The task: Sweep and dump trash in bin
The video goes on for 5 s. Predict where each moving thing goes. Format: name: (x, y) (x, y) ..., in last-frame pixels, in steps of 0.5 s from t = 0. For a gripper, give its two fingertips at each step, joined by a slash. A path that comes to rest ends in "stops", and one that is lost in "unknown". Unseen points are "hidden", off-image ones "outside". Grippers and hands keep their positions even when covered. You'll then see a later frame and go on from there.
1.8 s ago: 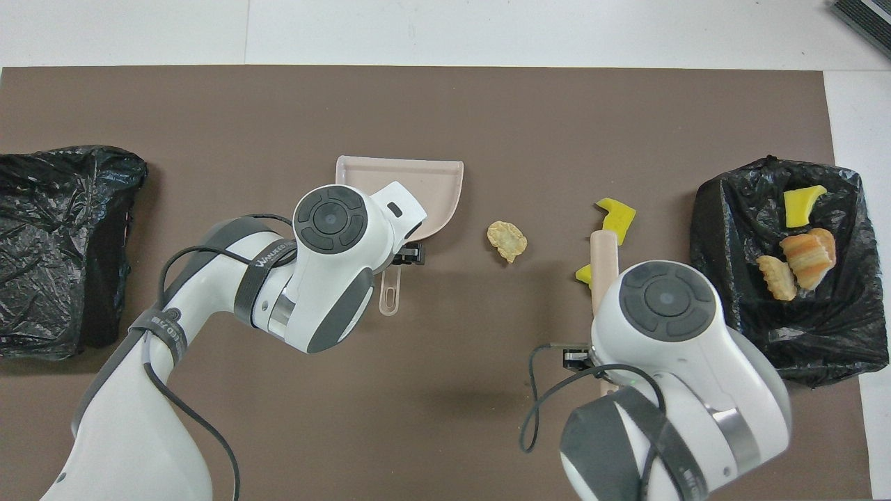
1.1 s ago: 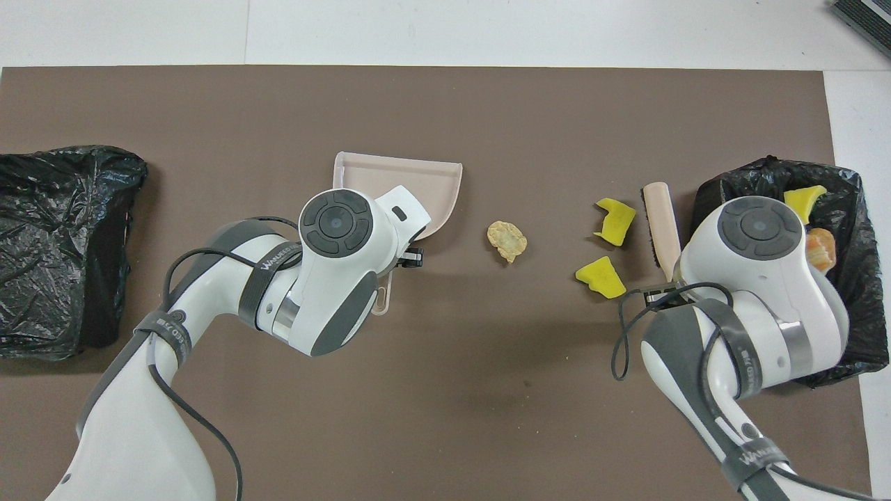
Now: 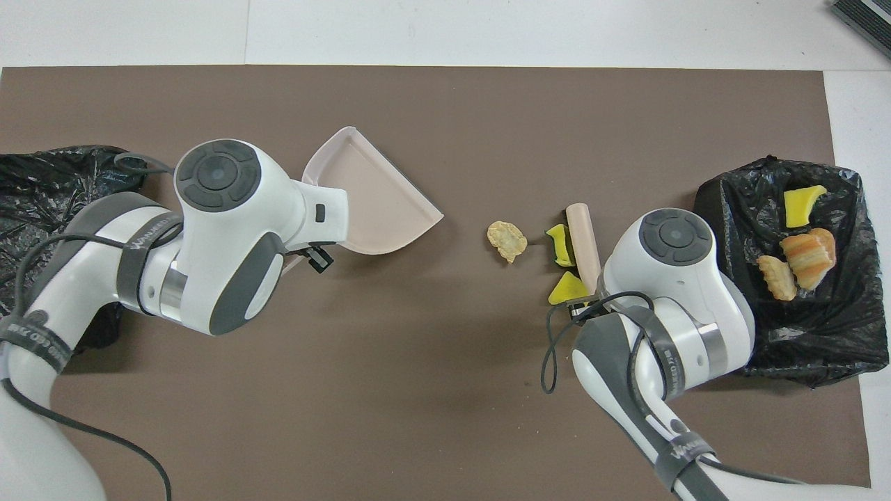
beige dustpan: (359, 209) (307, 216) (313, 247) (331, 261) (334, 263) (335, 263) (340, 268) (344, 272) stops
beige hand brush: (590, 280) (561, 289) (517, 297) (468, 301) (423, 319) (440, 327) hidden (601, 367) (581, 363) (527, 346) (472, 329)
small bread piece: (507, 241) (503, 244) (473, 239) (437, 238) (378, 254) (367, 255) (373, 260) (378, 264) stops
yellow sponge piece: (561, 244) (536, 256) (496, 264) (450, 267) (393, 289) (381, 295) (385, 302) (389, 306) stops
yellow sponge piece: (569, 289) (547, 309) hidden (542, 316) (542, 316) hidden (542, 316) (542, 316) (542, 316) (511, 301) (455, 283)
robot's left gripper: (312, 249)/(300, 236) (248, 244)/(240, 228) (251, 267)/(246, 250) (282, 281)/(278, 264) (283, 282)/(280, 265) (284, 282)/(281, 264) (287, 281)/(286, 264) (294, 283)/(293, 266) stops
robot's right gripper: (609, 320)/(594, 322) (579, 331)/(565, 333) (528, 341)/(514, 342) (478, 345)/(464, 345) (426, 368)/(412, 368) (441, 377)/(425, 377) (550, 388)/(533, 385) (592, 415)/(575, 410) (580, 422)/(564, 415) (533, 407)/(518, 402) (471, 376)/(456, 372)

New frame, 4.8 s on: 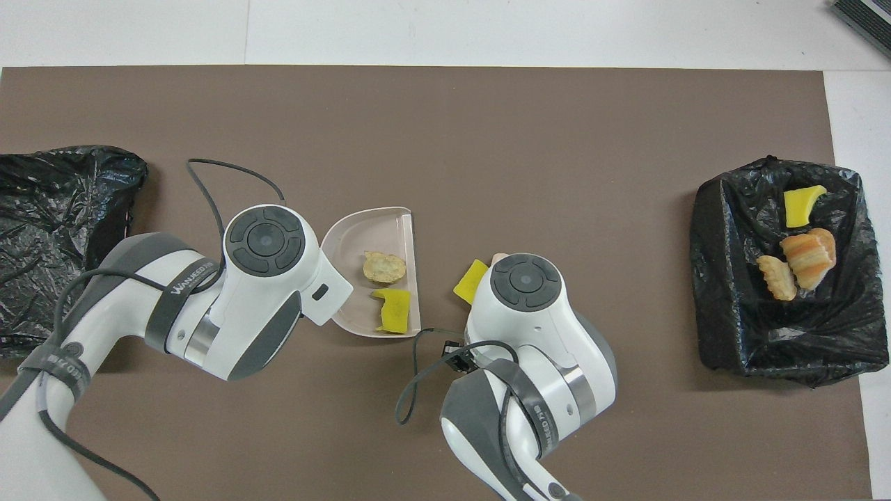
beige dustpan: (349, 276) (349, 276) (346, 274) (339, 271) (302, 261) (235, 222) (145, 202) (55, 185) (0, 194) (1, 236) hidden
beige hand brush: (489, 328) (434, 329) (422, 330) (446, 331) (434, 366) (411, 417) (411, 423) stops
small bread piece: (384, 267) (371, 263) (360, 260) (351, 258) (318, 247) (253, 211) (161, 193) (69, 180) (11, 186) hidden (67, 209)
yellow sponge piece: (393, 309) (374, 308) (363, 306) (358, 304) (325, 292) (262, 258) (177, 242) (90, 230) (28, 234) hidden hidden
yellow sponge piece: (473, 283) (415, 283) (387, 282) (384, 281) (353, 269) (291, 233) (205, 212) (117, 197) (57, 204) (16, 213) (5, 228)
robot's left gripper: (298, 285)/(298, 268) (298, 285)/(298, 267) (296, 285)/(295, 267) (286, 283)/(285, 265) (251, 271)/(250, 254) (182, 237)/(181, 219) (82, 224)/(78, 204) outside outside outside outside
robot's right gripper: (489, 378)/(474, 374) (430, 379)/(415, 377) (409, 381)/(393, 378) (458, 385)/(441, 385) (454, 417)/(437, 420) (426, 469)/(410, 471) (432, 470)/(403, 472) (458, 433)/(401, 432) (540, 375)/(475, 379) (663, 326)/(593, 344) (759, 282)/(685, 304)

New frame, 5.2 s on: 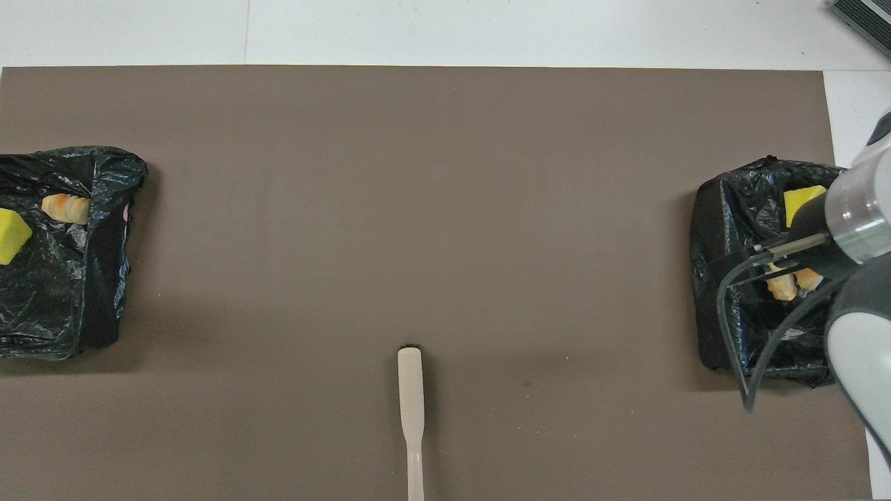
beige dustpan: hidden hidden hidden hidden hidden (42, 218) (147, 206) (261, 200) (357, 196) (397, 196) (407, 200)
robot's left gripper: outside outside outside outside outside outside (65, 249)/(50, 232) (216, 258)/(198, 246) (343, 255)/(324, 249) (394, 244)/(377, 241) (405, 244)/(388, 242)
robot's right gripper: (794, 258)/(717, 279) (884, 234)/(803, 248) (884, 243)/(802, 248) (882, 254)/(800, 257) (888, 255)/(806, 257) outside/(820, 249) (883, 248)/(804, 246) stops

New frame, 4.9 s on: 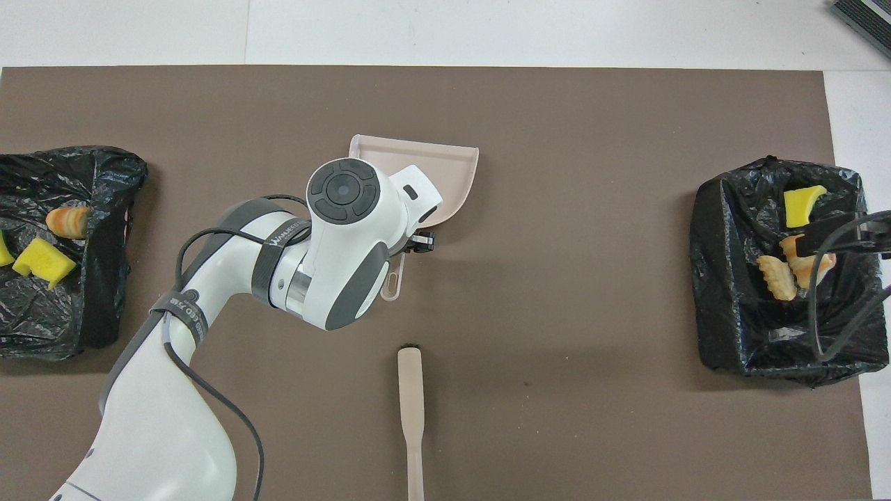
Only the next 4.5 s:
robot's left gripper: (408, 246)/(391, 244) (394, 241)/(377, 240) (399, 238)/(363, 237) (389, 212)/(336, 212) (310, 177)/(250, 184) (188, 206)/(118, 210) (105, 262)/(22, 260) (76, 280)/outside (70, 282)/outside (69, 282)/outside

